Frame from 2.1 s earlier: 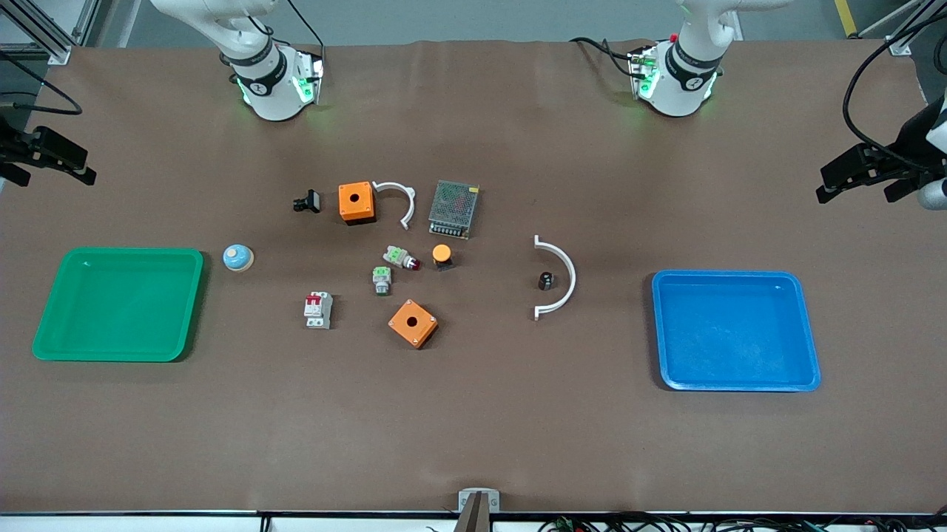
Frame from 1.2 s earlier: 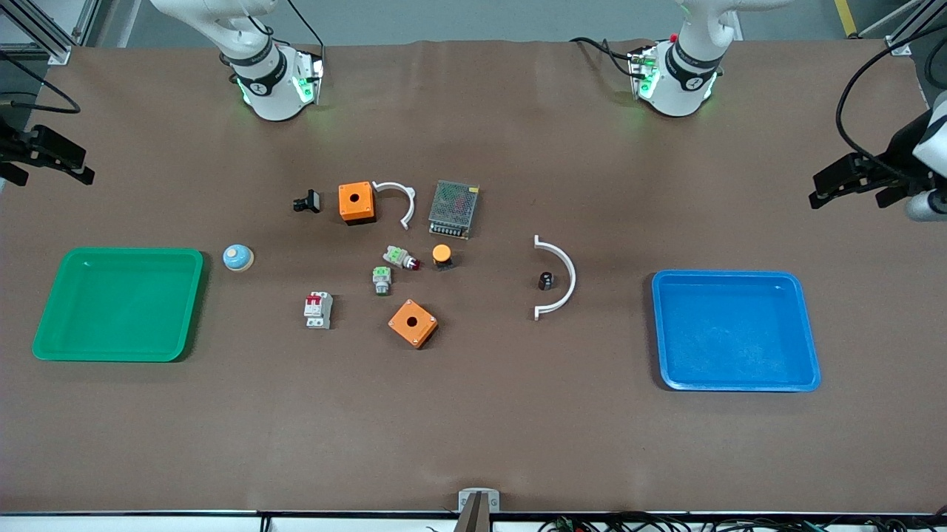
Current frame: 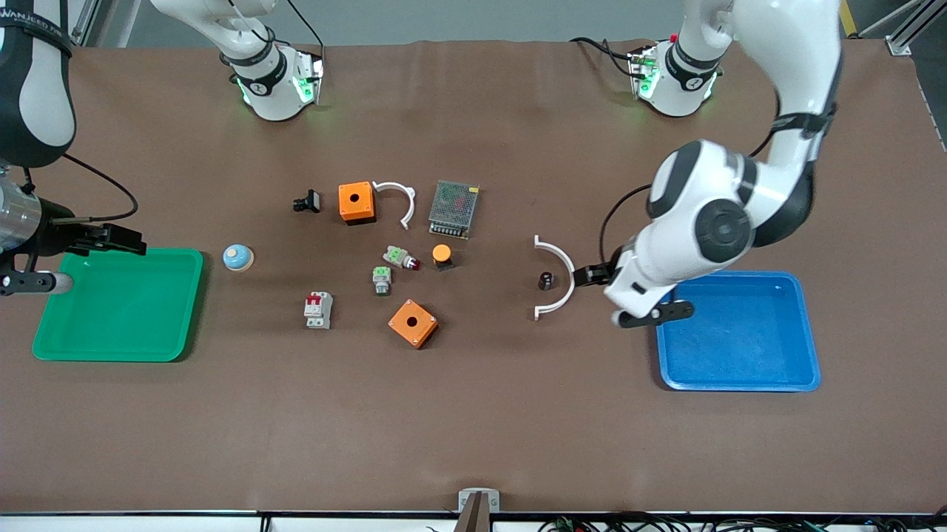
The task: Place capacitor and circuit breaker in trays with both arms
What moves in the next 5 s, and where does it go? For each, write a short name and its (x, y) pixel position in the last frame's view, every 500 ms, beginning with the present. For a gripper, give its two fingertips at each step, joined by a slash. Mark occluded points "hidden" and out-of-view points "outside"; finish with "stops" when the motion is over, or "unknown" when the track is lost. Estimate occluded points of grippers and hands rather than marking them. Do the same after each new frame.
white and red circuit breaker: (318, 309) (318, 309) (318, 309) (318, 309) (319, 309) (320, 310) (321, 311) (271, 319) (165, 313) (110, 300) (111, 300)
small black capacitor: (546, 279) (546, 279) hidden hidden hidden hidden (561, 281) (615, 292) (693, 305) (724, 316) (725, 326)
robot's left gripper: (579, 282)/(623, 275) (536, 289)/(576, 279) (528, 281)/(566, 273) (526, 280)/(562, 273) (530, 283)/(557, 277) (536, 282)/(550, 280) (544, 291)/(558, 288) (619, 299)/(635, 295) (699, 313)/(715, 310) (723, 317)/(738, 315) (723, 334)/(738, 332)
robot's right gripper: (92, 251)/(144, 250) (195, 273)/(242, 275) (285, 297)/(326, 299) (282, 311)/(323, 312) (282, 313)/(322, 314) (292, 315)/(331, 316) (313, 313)/(336, 314) (284, 319)/(301, 320) (146, 319)/(164, 320) (94, 297)/(109, 298) (110, 305)/(125, 305)

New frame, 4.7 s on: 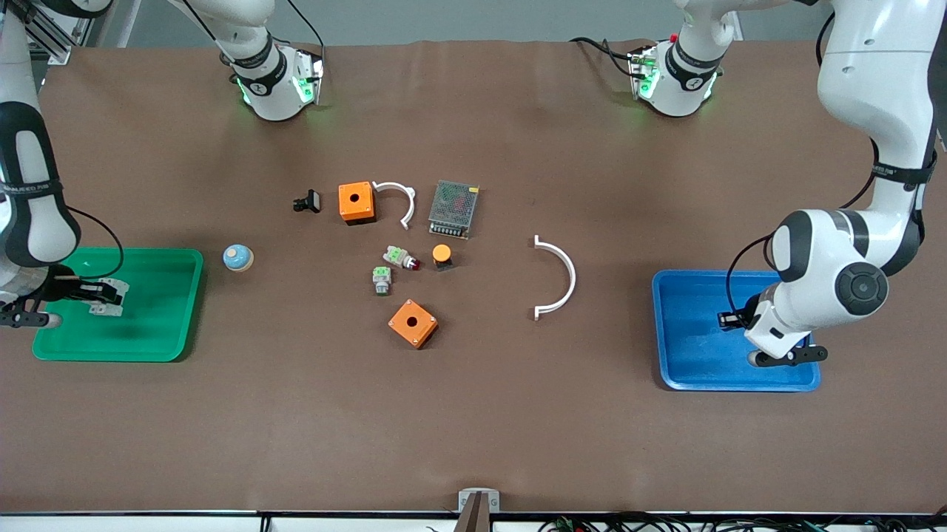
robot's left gripper: (723, 324)/(738, 322) (720, 336)/(734, 335) (717, 338)/(736, 336) (737, 325)/(781, 320) (777, 263)/(829, 258) (803, 216)/(859, 210) (830, 199)/(890, 194) (822, 203)/(881, 199) stops
robot's right gripper: (102, 300)/(118, 301) (112, 307)/(127, 308) (109, 309)/(133, 310) (76, 317)/(117, 312) (82, 306)/(130, 305) (96, 274)/(148, 272) (73, 248)/(128, 246) (51, 249)/(110, 248) (51, 231)/(110, 229) (38, 182)/(100, 180) (39, 178)/(101, 176)

